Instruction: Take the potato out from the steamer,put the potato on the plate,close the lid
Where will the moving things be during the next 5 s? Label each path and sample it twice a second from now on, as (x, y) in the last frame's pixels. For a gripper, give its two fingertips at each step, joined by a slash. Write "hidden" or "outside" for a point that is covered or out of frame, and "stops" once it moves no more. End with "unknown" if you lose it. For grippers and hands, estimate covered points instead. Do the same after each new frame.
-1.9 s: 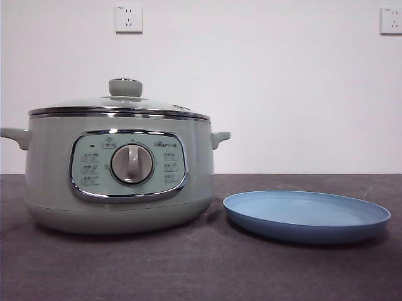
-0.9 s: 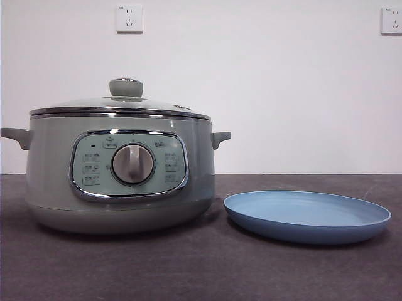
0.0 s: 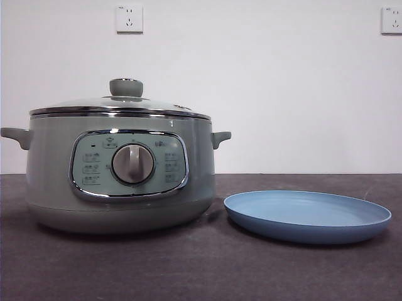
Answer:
glass lid with knob: (121, 104) (121, 104) (121, 104) (120, 104) (118, 101) (117, 41) hidden hidden hidden hidden hidden
left gripper: outside (104, 48)/(150, 24) (104, 96)/(150, 85) (109, 98)/(145, 95) (111, 92)/(141, 89) outside outside outside outside outside outside
right gripper: outside outside outside outside outside outside outside (145, 5)/(185, 23) (96, 87)/(155, 102) (98, 140)/(152, 147) (105, 147)/(144, 151)

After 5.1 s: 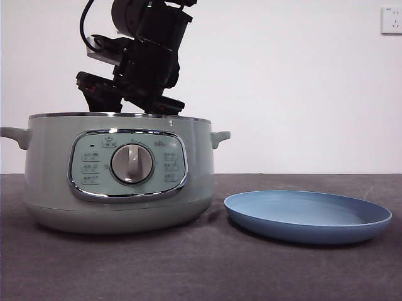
glass lid with knob: hidden hidden hidden hidden hidden hidden hidden hidden (126, 77) (122, 100) (122, 104)
orange-brown potato: hidden (232, 0) (296, 11) (303, 126) (302, 192) (303, 201) (296, 200) (305, 201) (303, 201) stops
left gripper: outside outside outside outside outside outside outside outside (121, 58)/(149, 59) (117, 90)/(145, 90) (117, 96)/(145, 95)
right gripper: (106, 147)/(143, 150) outside (289, 0)/(332, 8) (283, 113)/(327, 120) (282, 181)/(326, 185) (283, 190)/(329, 194) (287, 138)/(333, 146) (299, 53)/(344, 69) (314, 9)/(357, 30) (317, 2)/(359, 23) (316, 2)/(358, 23)

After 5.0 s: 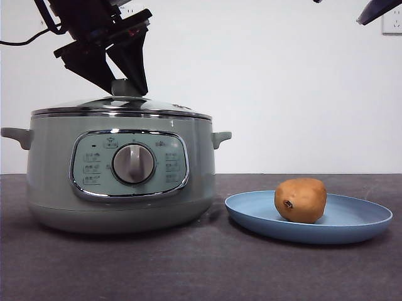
right gripper: (317, 2)/(359, 23) (294, 0)/(335, 16) outside outside outside outside outside outside outside outside outside

